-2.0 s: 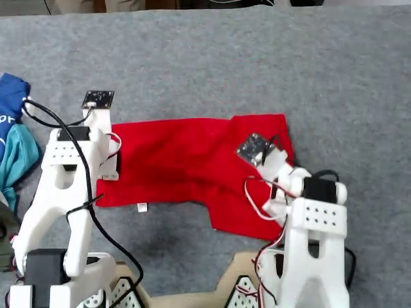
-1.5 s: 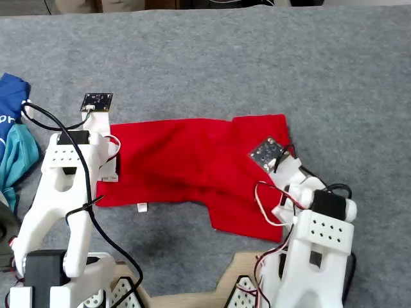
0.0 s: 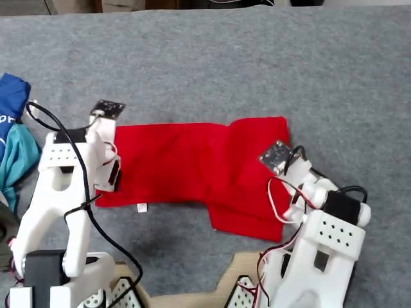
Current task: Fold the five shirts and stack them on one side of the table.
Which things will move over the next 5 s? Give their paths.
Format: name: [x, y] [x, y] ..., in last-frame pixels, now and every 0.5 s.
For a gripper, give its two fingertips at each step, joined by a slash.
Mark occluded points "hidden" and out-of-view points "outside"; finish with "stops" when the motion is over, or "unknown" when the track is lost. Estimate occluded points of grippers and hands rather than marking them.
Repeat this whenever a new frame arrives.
left gripper: [101, 190]/[112, 191] [108, 154]/[125, 143] [126, 148]/[132, 145] [116, 136]/[122, 134] [113, 130]/[122, 127] [109, 124]/[122, 120] [91, 170]/[106, 164] [67, 209]/[82, 200] [51, 215]/[66, 206] stops
right gripper: [286, 214]/[281, 221] [287, 169]/[276, 179] [275, 137]/[271, 141] [281, 128]/[277, 132] [276, 131]/[270, 138] [272, 134]/[263, 144] [258, 156]/[251, 168] [246, 172]/[243, 187] [240, 175]/[237, 189] [234, 182]/[231, 193] [231, 185]/[230, 192]

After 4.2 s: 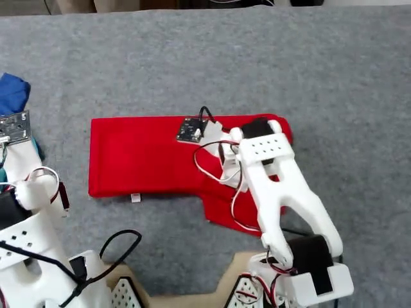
right gripper: [236, 178]/[233, 191] [232, 184]/[230, 194] [231, 186]/[230, 191] [225, 202]/[225, 207] [222, 214]/[222, 222] [239, 208]/[237, 222] [245, 203]/[243, 218] [246, 208]/[245, 214] [238, 225]/[238, 230] [238, 226]/[238, 233] [234, 223]/[235, 232]

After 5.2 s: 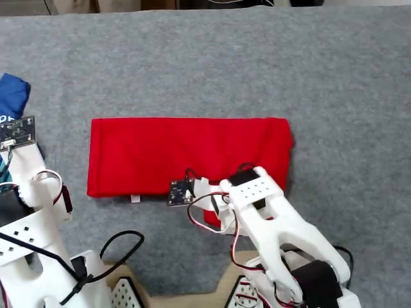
red shirt: [196, 166] [196, 169] [193, 161] [189, 157] stops
right gripper: [233, 222]/[234, 231] [236, 212]/[236, 217] [235, 178]/[235, 184] [233, 155]/[233, 160] [231, 146]/[233, 151] [232, 142]/[235, 153] [241, 164]/[244, 177] [243, 161]/[245, 172] [243, 149]/[244, 158] [242, 137]/[243, 144] [243, 137]/[244, 149]

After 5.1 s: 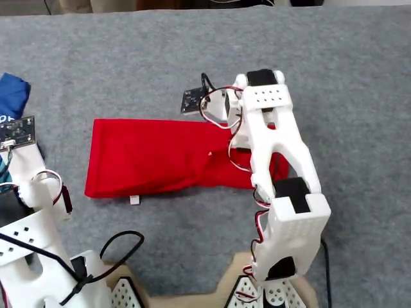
red shirt: [187, 157] [187, 157] [187, 157] [187, 157] [187, 157] [187, 157] [185, 157] [184, 155] [199, 153] [214, 153] [224, 154]
left gripper: [56, 219]/[71, 210] [56, 219]/[71, 210] [54, 216]/[69, 207] [63, 187]/[85, 180] [77, 167]/[103, 162] [87, 164]/[111, 160] [93, 160]/[105, 158] [100, 144]/[106, 143] [146, 133]/[151, 134] [196, 137]/[201, 139] [233, 143]/[237, 146]
right gripper: [243, 138]/[244, 151] [233, 141]/[234, 152] [231, 131]/[231, 142] [269, 117]/[264, 128] [312, 117]/[303, 127] [335, 123]/[326, 130] [335, 123]/[326, 130] [343, 119]/[333, 126] [362, 123]/[352, 128] [376, 128]/[366, 132] [384, 129]/[374, 133]

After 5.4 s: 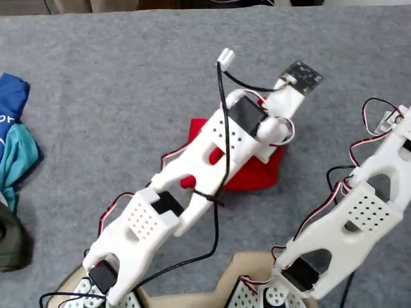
left gripper: [263, 148]/[266, 151] [257, 142]/[270, 147] [242, 136]/[261, 140] [196, 126]/[212, 125] [193, 128]/[207, 129] [187, 128]/[193, 129] [180, 123]/[186, 124] [167, 118]/[173, 117] [135, 124]/[144, 125] [103, 152]/[115, 151] [82, 181]/[96, 176]
right gripper: [390, 131]/[380, 134] [390, 131]/[380, 134] [380, 128]/[369, 132] [335, 115]/[325, 121] [321, 114]/[311, 120] [318, 117]/[308, 123] [311, 117]/[302, 123] [281, 116]/[273, 125] [247, 115]/[237, 123] [238, 125]/[225, 130] [241, 142]/[224, 141]

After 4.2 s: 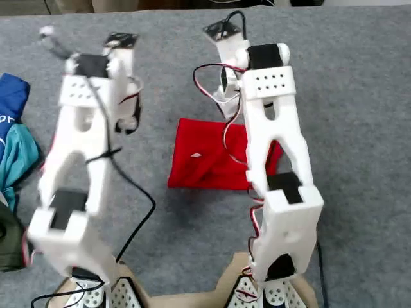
red shirt: [225, 155] [225, 155] [225, 155] [225, 155] [225, 155] [226, 155] [226, 160] [226, 166] stops
left gripper: [119, 131]/[129, 133] [92, 166]/[105, 163] [82, 182]/[96, 177] [83, 184]/[97, 178] [83, 184]/[97, 178] [82, 184]/[96, 178] [76, 184]/[90, 178] [69, 184]/[84, 177] stops
right gripper: [234, 114]/[224, 120] [240, 133]/[225, 136] [238, 144]/[221, 139] [229, 147]/[218, 140] [230, 145]/[221, 140] [253, 162]/[236, 156] [258, 159]/[239, 153] [258, 150]/[238, 144] [252, 146]/[233, 140] [242, 144]/[224, 140] [236, 144]/[219, 139]

